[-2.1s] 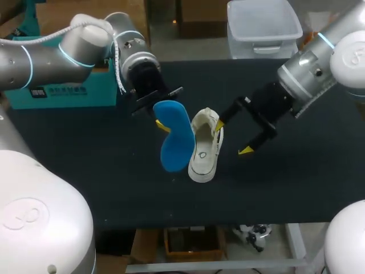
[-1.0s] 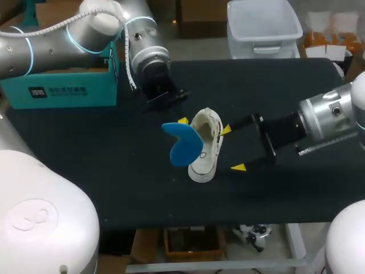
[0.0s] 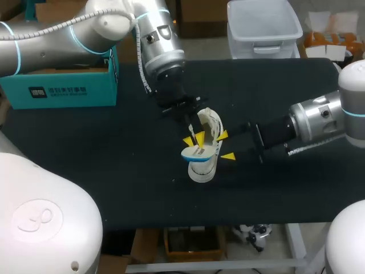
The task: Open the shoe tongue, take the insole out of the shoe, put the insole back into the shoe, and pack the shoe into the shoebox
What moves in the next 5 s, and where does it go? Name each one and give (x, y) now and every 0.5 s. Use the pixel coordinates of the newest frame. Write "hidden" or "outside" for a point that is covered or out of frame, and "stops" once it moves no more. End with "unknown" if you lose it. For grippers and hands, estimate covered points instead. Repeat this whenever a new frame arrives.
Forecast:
blue and white insole: (198, 154) (201, 154) (204, 153) (205, 154) (208, 157) (210, 161) (212, 162) (212, 161) (210, 160) stops
robot's left gripper: (198, 143) (200, 144) (203, 142) (203, 141) (193, 130) (183, 111) (183, 104) (183, 102) (179, 105) (177, 122) (177, 127)
robot's right gripper: (224, 150) (219, 150) (217, 149) (216, 149) (215, 149) (217, 154) (219, 156) (221, 156) (220, 155) (218, 152) (218, 151)

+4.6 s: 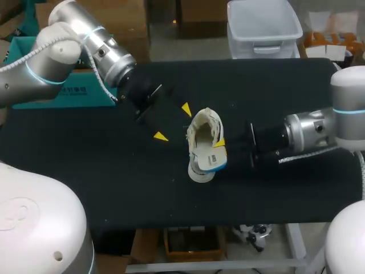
blue and white insole: (209, 158) (208, 158) (206, 159) (199, 162) (199, 162) (199, 161) (199, 160) (199, 157) (199, 153) stops
robot's left gripper: (177, 124) (177, 127) (176, 127) (178, 134) (179, 138) (179, 142) (185, 145) (189, 146) (189, 145) (193, 144) (193, 144)
robot's right gripper: (217, 150) (218, 151) (217, 153) (211, 155) (212, 155) (213, 153) (212, 152) (212, 153) (212, 151) (213, 150) (209, 153)

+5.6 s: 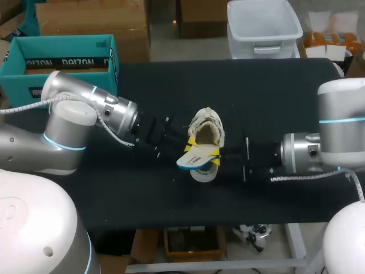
blue and white insole: (200, 154) (201, 152) (201, 150) (202, 150) (203, 150) (202, 150) (202, 151) (204, 148) stops
robot's left gripper: (194, 145) (193, 147) (194, 148) (194, 147) (196, 146) (196, 148) (194, 151) (196, 146) (197, 147) (198, 149) (199, 150)
robot's right gripper: (213, 159) (212, 157) (212, 155) (212, 151) (211, 155) (212, 158) (212, 158) (212, 152) (210, 153) (212, 158) (212, 157)

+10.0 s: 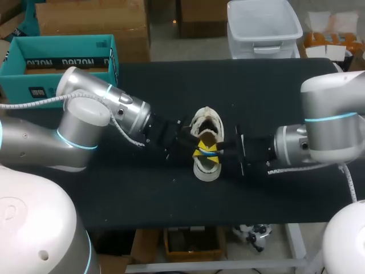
robot's left gripper: (203, 149) (200, 148) (180, 136) (167, 136) (162, 137) (148, 123) (146, 117) (147, 117) (152, 120) (153, 128) (154, 128)
robot's right gripper: (212, 156) (213, 159) (211, 161) (208, 163) (215, 156) (208, 153) (208, 164) (207, 159) (225, 149) (240, 141) (244, 142)

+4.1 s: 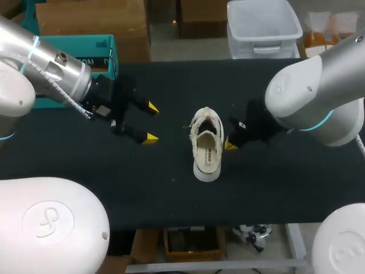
white canvas shoe: (206, 144) (206, 144) (206, 144) (206, 144) (206, 144) (206, 144) (206, 144) (206, 144) (207, 144) (204, 142) (182, 128)
blue and white insole: (206, 147) (206, 147) (206, 147) (206, 147) (206, 147) (206, 147) (206, 147) (206, 147) (207, 147) (204, 145) (181, 132)
robot's left gripper: (153, 122) (153, 128) (158, 127) (168, 125) (177, 127) (182, 136) (187, 136) (192, 134) (195, 134) (196, 132) (180, 118)
robot's right gripper: (229, 146) (240, 141) (247, 141) (262, 137) (266, 139) (269, 135) (279, 133) (282, 136) (281, 134) (279, 133) (264, 130)

